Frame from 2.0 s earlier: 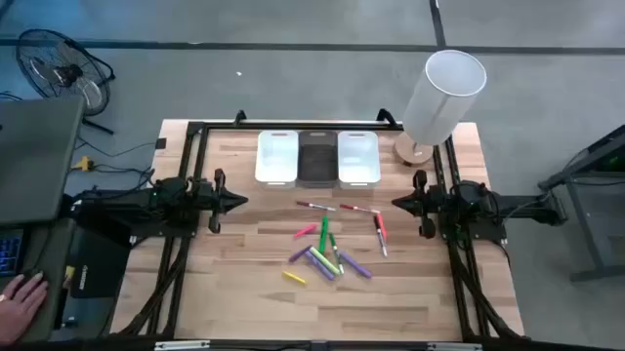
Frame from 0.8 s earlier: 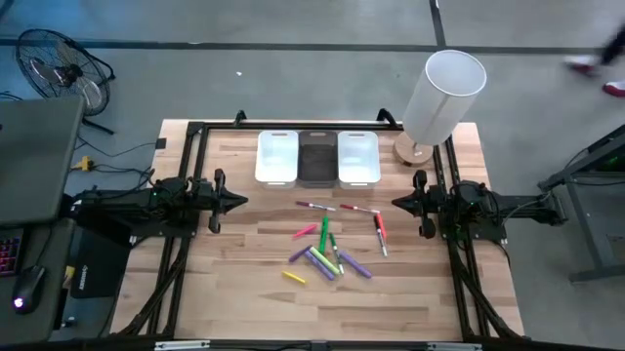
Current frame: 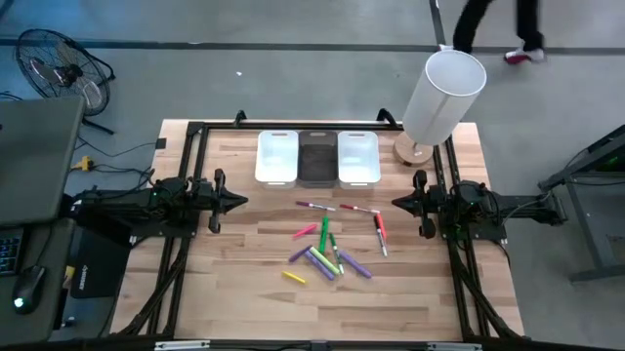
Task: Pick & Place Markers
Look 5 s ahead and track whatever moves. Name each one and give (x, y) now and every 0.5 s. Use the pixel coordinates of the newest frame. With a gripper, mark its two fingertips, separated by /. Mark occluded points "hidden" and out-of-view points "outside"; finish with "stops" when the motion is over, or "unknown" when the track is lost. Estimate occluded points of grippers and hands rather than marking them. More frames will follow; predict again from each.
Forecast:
robot's right gripper: (392, 202)/(392, 202) (392, 202)/(392, 202) (392, 202)/(392, 202) (392, 202)/(392, 202) (391, 205)/(391, 205) (393, 208)/(393, 208) (389, 220)/(393, 218) (381, 225)/(389, 221) stops

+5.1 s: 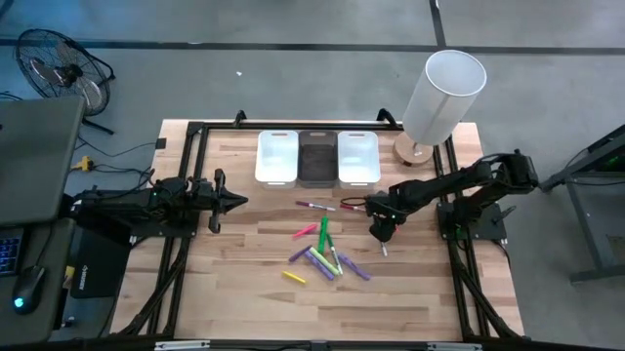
orange-red highlighter: (388, 220) (385, 220) (382, 220) (380, 220) (369, 212) (359, 203) (352, 192) (359, 170) (362, 160) (354, 165) (347, 168)
robot's right gripper: (385, 228)/(391, 220) (387, 225)/(389, 222) (387, 225)/(388, 224) (383, 224)/(384, 223) (366, 218)/(367, 217) (353, 200)/(354, 199) (348, 196)/(348, 194) (358, 167)/(359, 167) (360, 162)/(362, 162) (357, 163)/(361, 162) (354, 166)/(360, 165)

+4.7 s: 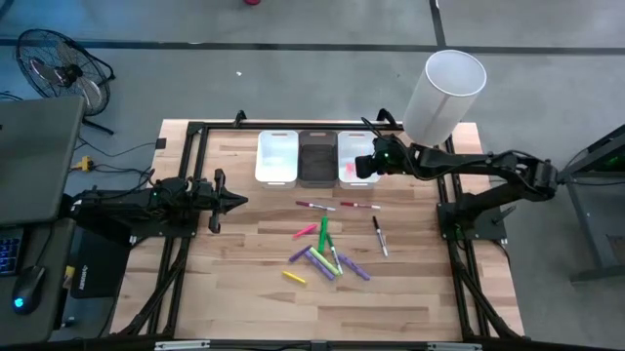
robot's right gripper: (357, 163)/(361, 162) (354, 179)/(359, 177) (370, 216)/(375, 213) (379, 230)/(385, 227) (377, 231)/(384, 227) (377, 236)/(384, 232) (377, 238)/(384, 234) (377, 239)/(381, 237) (378, 239)/(380, 238) (370, 235)/(371, 234) (347, 209)/(348, 208)

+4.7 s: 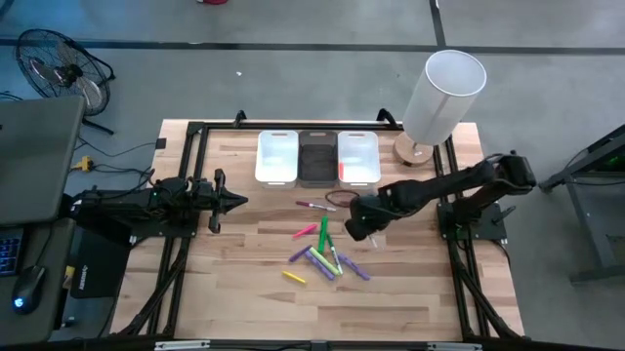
black-capped marker: (368, 227) hidden hidden hidden hidden (303, 166) stops
robot's right gripper: (363, 228)/(364, 228) (337, 192)/(338, 191) (322, 161)/(323, 160) (321, 155)/(326, 154) (317, 163)/(323, 160) (321, 200)/(323, 193) (334, 211)/(336, 203) (334, 211)/(335, 204) (357, 208)/(358, 201) (365, 209)/(366, 202) (367, 212)/(368, 204)

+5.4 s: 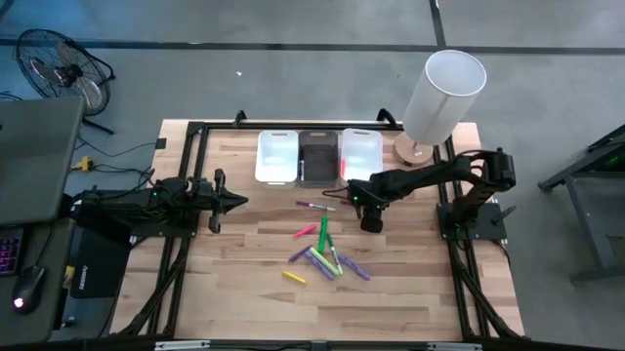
orange-red highlighter: (343, 168) (350, 170) (355, 173) (356, 174) hidden (356, 174) (356, 174) (356, 174) (356, 174) hidden hidden
red-capped marker: (360, 205) (360, 205) (360, 204) (358, 199) (341, 185) (319, 163) (313, 143) (315, 143) (315, 151) (315, 156) (315, 160)
robot's right gripper: (366, 213)/(368, 208) (367, 212)/(367, 210) (367, 210)/(367, 210) (366, 206)/(367, 206) (351, 198)/(351, 197) (324, 176)/(325, 176) (314, 153)/(315, 153) (316, 155)/(316, 155) (315, 163)/(316, 163) (314, 163)/(318, 163) (309, 169)/(314, 166)

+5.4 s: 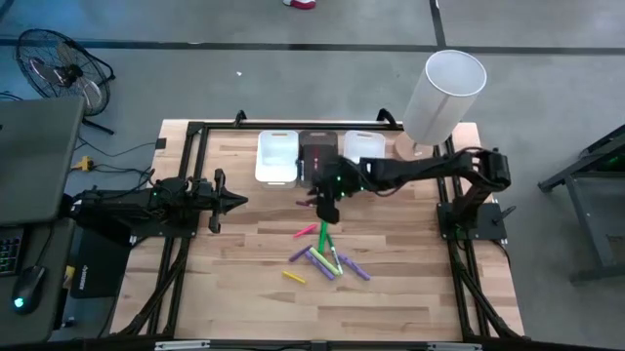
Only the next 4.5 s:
pink highlighter: (305, 231) (305, 231) (305, 231) (305, 231) (305, 231) (305, 230) (305, 230) (307, 225) (314, 214) (318, 208)
robot's right gripper: (306, 202)/(307, 195) (312, 212)/(311, 204) (312, 220)/(308, 209) (308, 230)/(304, 221) (313, 234)/(309, 226) (315, 233)/(311, 226) (312, 227)/(312, 226) (306, 225)/(306, 223) (315, 218)/(315, 216) (335, 207)/(335, 205)

